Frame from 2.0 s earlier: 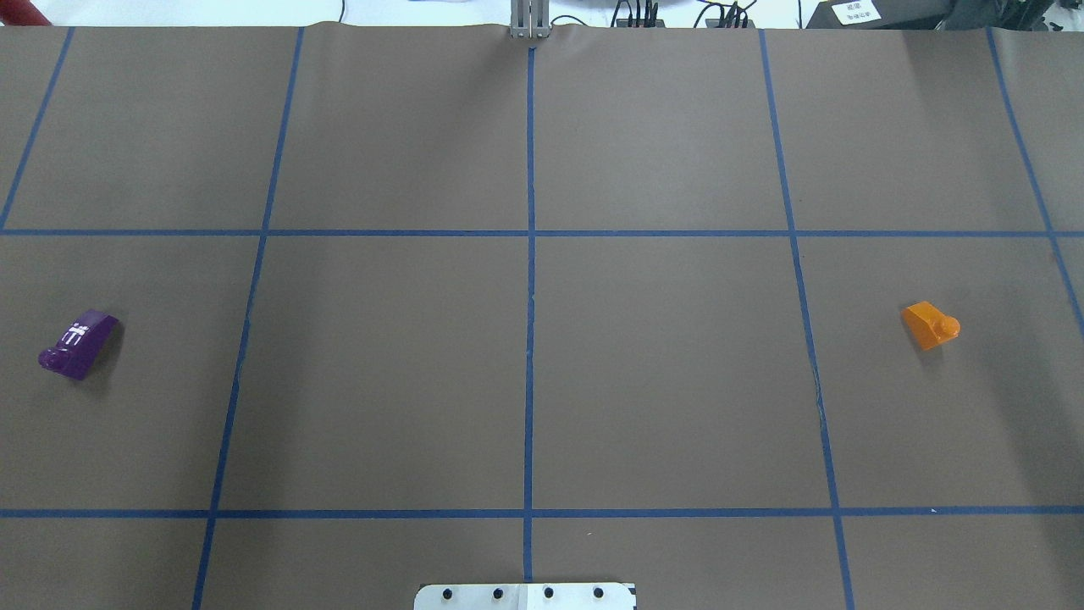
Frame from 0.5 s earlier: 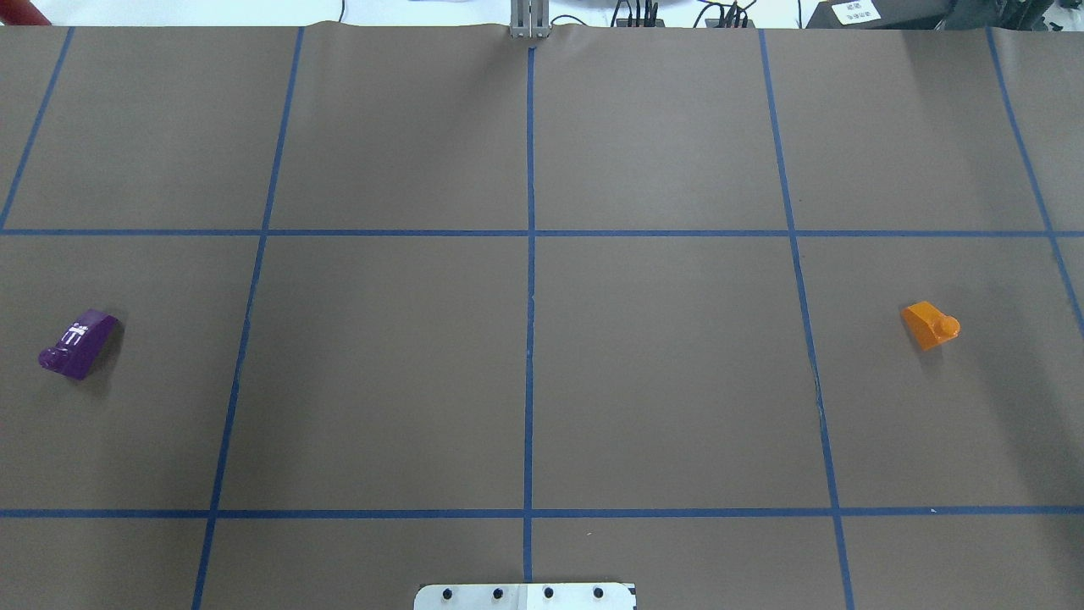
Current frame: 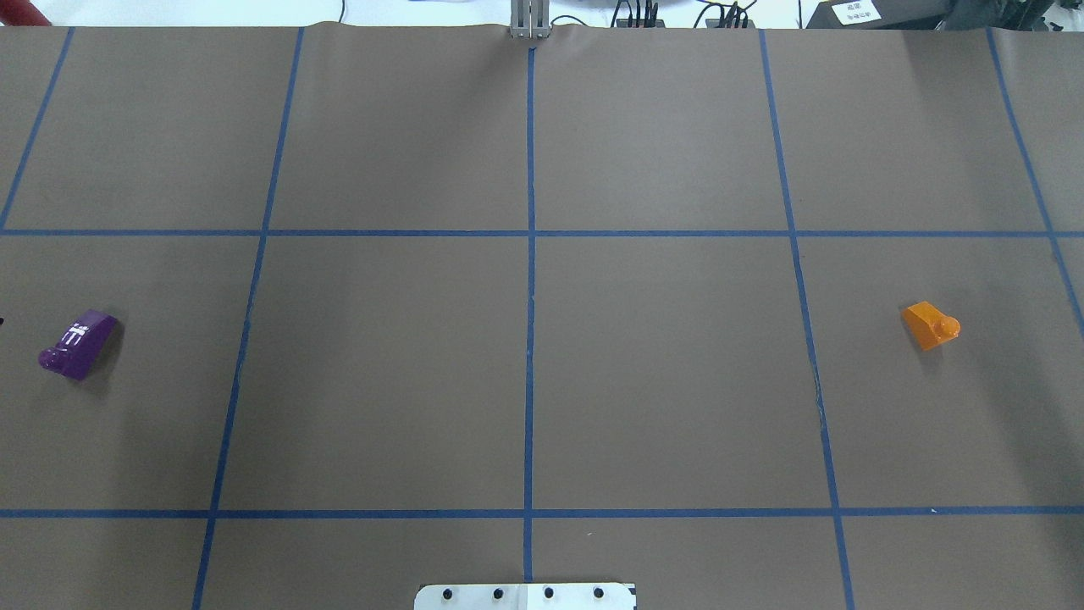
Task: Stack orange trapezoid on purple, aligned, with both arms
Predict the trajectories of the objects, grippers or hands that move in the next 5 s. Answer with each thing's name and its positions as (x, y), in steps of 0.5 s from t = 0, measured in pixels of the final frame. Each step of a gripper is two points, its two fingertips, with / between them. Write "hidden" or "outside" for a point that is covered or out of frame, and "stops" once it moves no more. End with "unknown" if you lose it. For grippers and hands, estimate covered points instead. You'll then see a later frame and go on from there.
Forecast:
purple block: (80, 344) (80, 344) (80, 344) (88, 340) (137, 327) (264, 316) (411, 323) (518, 330) hidden hidden (542, 337)
robot's left gripper: outside outside/(25, 370) (20, 365)/(72, 389) (46, 373)/(77, 387) (92, 352)/(112, 360) (219, 339)/(239, 344) (386, 364)/(408, 368) (493, 371)/(515, 377) (515, 369)/(537, 377) (512, 363)/(551, 378) (495, 339)/(554, 360)

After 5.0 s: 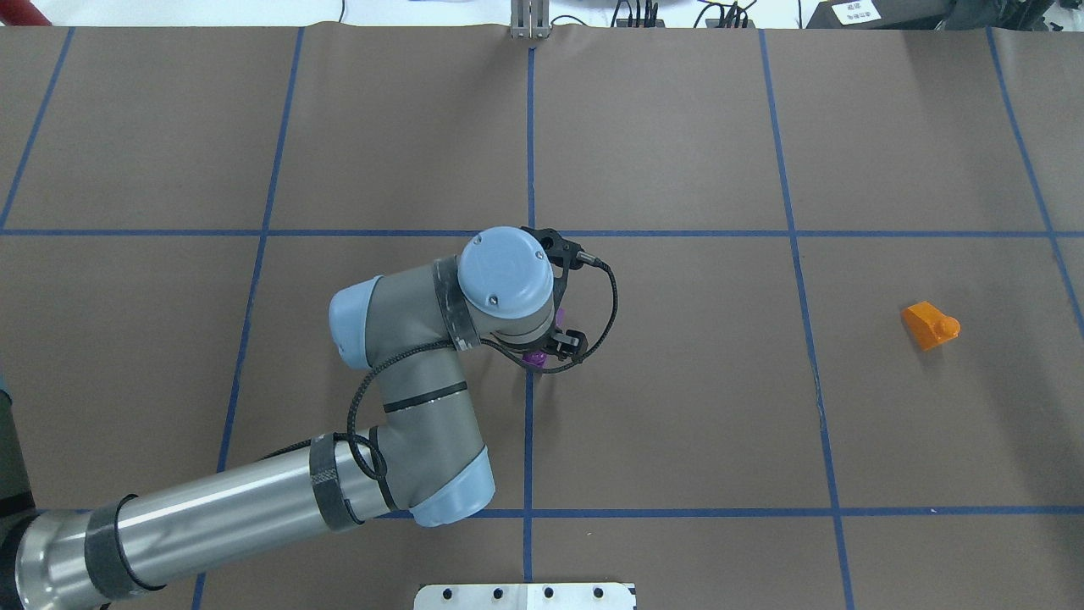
orange trapezoid block: (930, 325) (930, 325) (930, 325) (930, 325) (930, 325) (929, 325) (921, 323) (902, 306) (858, 280) (755, 287) (640, 310)
robot's left gripper: (493, 336)/(553, 356) (396, 316)/(461, 341) (173, 270)/(230, 311) (51, 245)/(98, 289) (45, 244)/(91, 288) (47, 246)/(93, 289) (49, 248)/(96, 291) (40, 252)/(87, 295) outside outside outside
robot's right gripper: outside outside (1049, 314)/outside (991, 336)/(1051, 321) (930, 340)/(986, 325) (917, 347)/(961, 335) (919, 340)/(939, 335) (900, 323)/(921, 319) (846, 292)/(869, 296) (738, 292)/(762, 300) (618, 319)/(642, 328)

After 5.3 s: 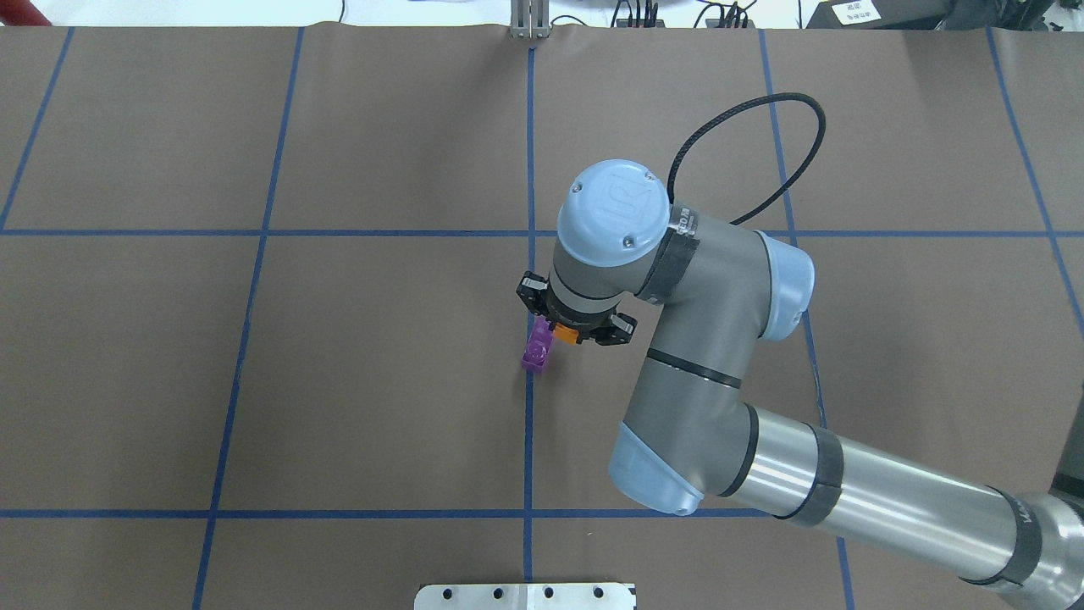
orange trapezoid block: (569, 324) (547, 332) (545, 333) (543, 335) (542, 336) (542, 336) (542, 336) (542, 336) (545, 338) hidden (547, 341)
robot's right gripper: (559, 325)/(582, 335) (533, 338)/(556, 348) (528, 338)/(551, 349) (527, 340)/(550, 351) (526, 343)/(548, 353) (523, 343)/(546, 353) (522, 342)/(545, 353) (525, 343)/(547, 353) (527, 347)/(549, 357) (527, 351)/(549, 360) (513, 342)/(566, 363)

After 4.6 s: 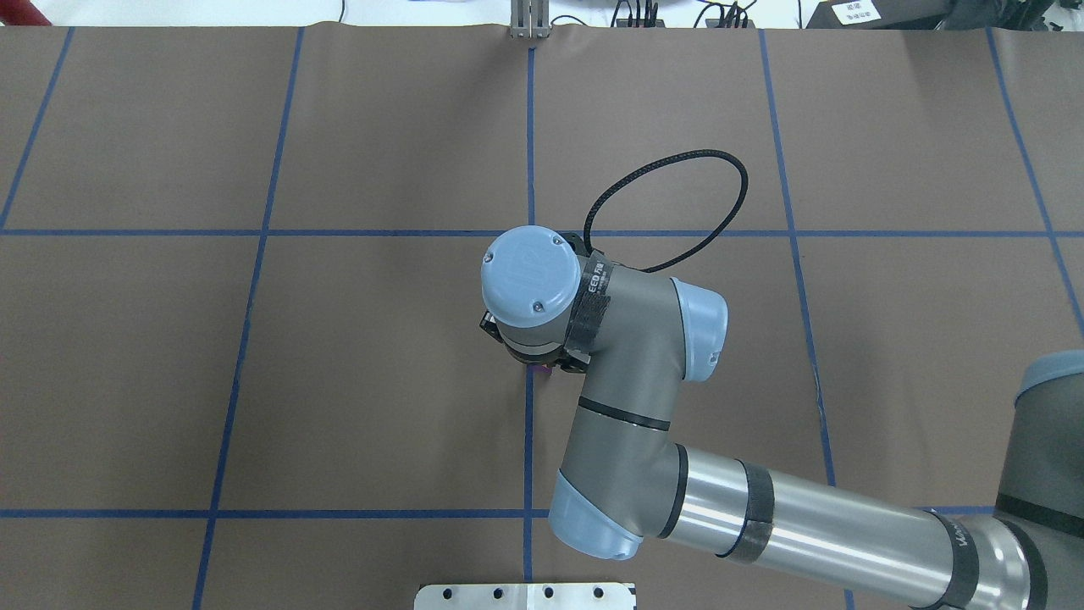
robot's right gripper: (527, 351)/(550, 361) (510, 336)/(570, 361) (531, 291)/(595, 315) (667, 247)/(738, 261) (891, 206)/(964, 205) outside outside outside outside outside outside

